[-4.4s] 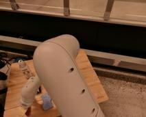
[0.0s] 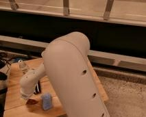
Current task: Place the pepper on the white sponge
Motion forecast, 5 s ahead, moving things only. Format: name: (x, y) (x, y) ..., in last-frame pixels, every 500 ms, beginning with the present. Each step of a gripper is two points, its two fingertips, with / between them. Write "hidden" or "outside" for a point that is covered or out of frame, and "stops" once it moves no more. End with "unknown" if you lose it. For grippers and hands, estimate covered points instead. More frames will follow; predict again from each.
robot's right gripper: (19, 111)/(27, 95) (20, 110)/(27, 97) (24, 103)/(26, 100) (25, 102)/(25, 101) (20, 103)/(21, 101) (18, 108)/(24, 96) (16, 111)/(25, 93) (17, 111)/(26, 94) (21, 111)/(30, 94) (25, 109)/(30, 99) (27, 105)/(28, 103)

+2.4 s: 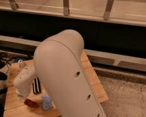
dark red pepper: (31, 103) (31, 103) (31, 103) (31, 103) (31, 103) (31, 103) (30, 104) (29, 100) (26, 94) (27, 92) (29, 93)
robot's right gripper: (18, 107)/(23, 98) (16, 111)/(24, 93) (17, 112)/(26, 94) (20, 111)/(29, 94) (24, 111)/(31, 98) (27, 106)/(29, 102) (27, 105)/(27, 104) (26, 100)/(26, 99) (21, 93)/(22, 92) (22, 93)/(22, 92) (22, 95)/(23, 94)

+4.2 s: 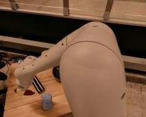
dark red pepper: (25, 92) (27, 93) (30, 93) (32, 94) (35, 95) (37, 96) (39, 97) (42, 97) (44, 98) stops
robot's right gripper: (20, 93)/(22, 90) (22, 95)/(22, 94) (23, 96)/(23, 95) (23, 97)/(24, 95) (24, 97)/(24, 96) (34, 92)/(35, 91) (39, 94)/(39, 92) (39, 95)/(40, 93) (38, 96)/(39, 95) (38, 97)/(39, 96) (39, 95)/(39, 94)

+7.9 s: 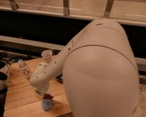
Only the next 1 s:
robot's right gripper: (41, 96)/(42, 94) (40, 98)/(41, 95) (40, 101)/(43, 95)

